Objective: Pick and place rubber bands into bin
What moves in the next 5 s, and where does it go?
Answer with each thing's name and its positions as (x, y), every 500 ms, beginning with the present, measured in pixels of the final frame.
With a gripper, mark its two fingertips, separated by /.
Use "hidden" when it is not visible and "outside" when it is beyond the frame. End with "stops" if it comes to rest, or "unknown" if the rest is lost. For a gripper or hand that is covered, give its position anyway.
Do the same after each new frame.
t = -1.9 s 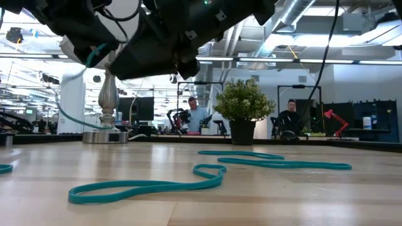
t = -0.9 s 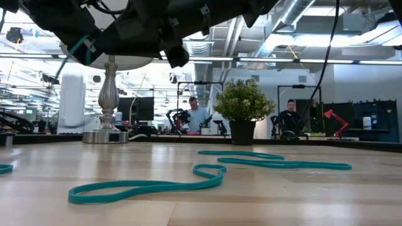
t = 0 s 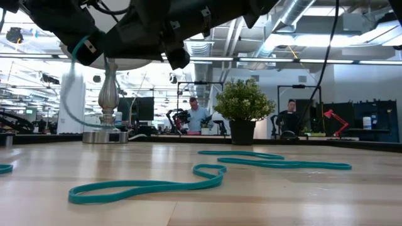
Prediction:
teal rubber band: (96, 88) (85, 83) (84, 84) (85, 88) (100, 93) hidden hidden hidden hidden hidden hidden
robot's left gripper: (96, 33)/(96, 33) (94, 33)/(94, 33) (97, 31)/(97, 31) (99, 33)/(99, 32) (111, 47)/(103, 36) (104, 60)/(97, 51) (106, 61)/(99, 52) (106, 62)/(99, 52) (106, 62)/(99, 52) (106, 61)/(99, 52) (110, 62)/(105, 54)
robot's right gripper: (102, 47)/(108, 53) (103, 52)/(109, 57) (99, 40)/(104, 46) (103, 44)/(103, 45) (105, 51)/(105, 51) outside outside outside outside outside outside

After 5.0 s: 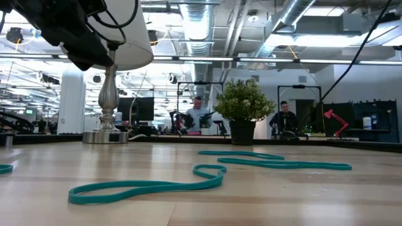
teal rubber band: (284, 164) (284, 164) (284, 164) (284, 164) (284, 164) (295, 160) (369, 98) hidden hidden hidden hidden
robot's left gripper: (110, 62)/(105, 54) (111, 62)/(105, 54) (111, 62)/(105, 54) (111, 62)/(105, 54) (111, 62)/(105, 54) (111, 62)/(105, 54) (110, 64)/(104, 56) (103, 70)/(97, 62) stops
robot's right gripper: outside (301, 8)/(299, 19) (278, 75)/(275, 83) (283, 141)/(278, 142) (279, 167)/(276, 165) (286, 164)/(286, 164) (367, 38)/(367, 38) outside outside outside (379, 11)/(375, 21)

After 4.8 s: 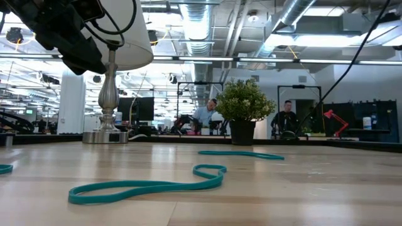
teal rubber band: (242, 154) (242, 154) (242, 154) (242, 154) (242, 154) (262, 131) (354, 41) hidden hidden hidden hidden
robot's left gripper: (104, 70)/(98, 62) (105, 70)/(99, 62) (105, 70)/(98, 63) (104, 71)/(98, 64) (104, 70)/(98, 64) (106, 71)/(100, 64) (102, 76)/(96, 70) (102, 76)/(96, 70) (102, 76)/(96, 70) (102, 76)/(96, 70) (95, 72)/(87, 65)
robot's right gripper: outside (294, 47)/(297, 49) (251, 141)/(254, 142) (241, 150)/(244, 151) (243, 161)/(245, 161) (244, 133)/(244, 133) outside outside outside outside outside/(210, 17)

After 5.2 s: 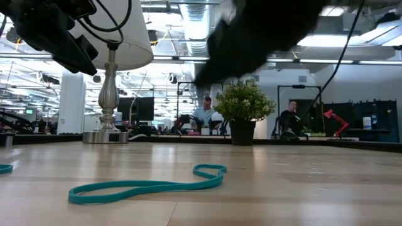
teal rubber band: (151, 185) (151, 185) (151, 185) (157, 188) (158, 190) (159, 190) (175, 125) (206, 31) hidden hidden hidden
robot's right gripper: (199, 73)/(194, 80) (228, 134)/(215, 136) (210, 140)/(202, 140) (212, 180)/(203, 175) (224, 189)/(214, 185) (224, 191)/(222, 190) (174, 45)/(173, 45) outside outside outside outside

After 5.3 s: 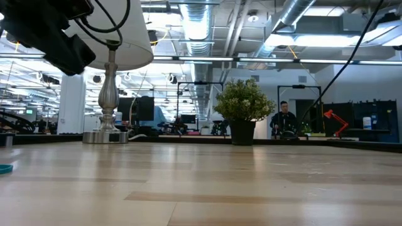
teal rubber band: (4, 169) (4, 169) (4, 169) (4, 169) (4, 169) (4, 169) (4, 169) (8, 169) (7, 169) (7, 159) (7, 159)
robot's left gripper: (83, 70)/(72, 61) (28, 69)/(5, 53) outside (11, 137)/outside (23, 142)/(3, 135) outside outside outside (8, 174)/outside (10, 174)/outside (22, 173)/outside
robot's right gripper: outside outside outside outside/(271, 4) (257, 49)/(254, 57) (237, 42)/(234, 52) (236, 47)/(232, 56) (236, 49)/(233, 58) (238, 54)/(234, 62) stops

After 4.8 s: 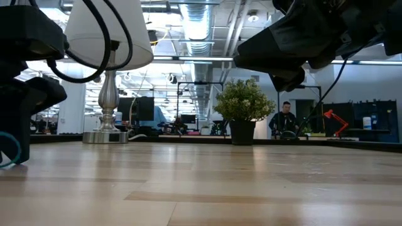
teal rubber band: (8, 153) (7, 169) (8, 165) (51, 101) (90, 53) (106, 64) (150, 66) (163, 78) (172, 80) hidden hidden
robot's left gripper: (22, 161)/outside (24, 177)/(4, 184) (29, 158)/(29, 158) (137, 11)/(137, 11) outside (147, 3)/(147, 3) (153, 6)/(153, 6) (160, 13)/(160, 13) (162, 15)/(159, 12) outside outside
robot's right gripper: (238, 54)/(234, 62) (236, 55)/(233, 63) (231, 58)/(228, 66) (190, 20)/(190, 29) (145, 6)/(148, 15) (156, 41)/(158, 46) (163, 21)/(165, 29) (162, 27)/(163, 28) (177, 19)/(177, 19) outside outside

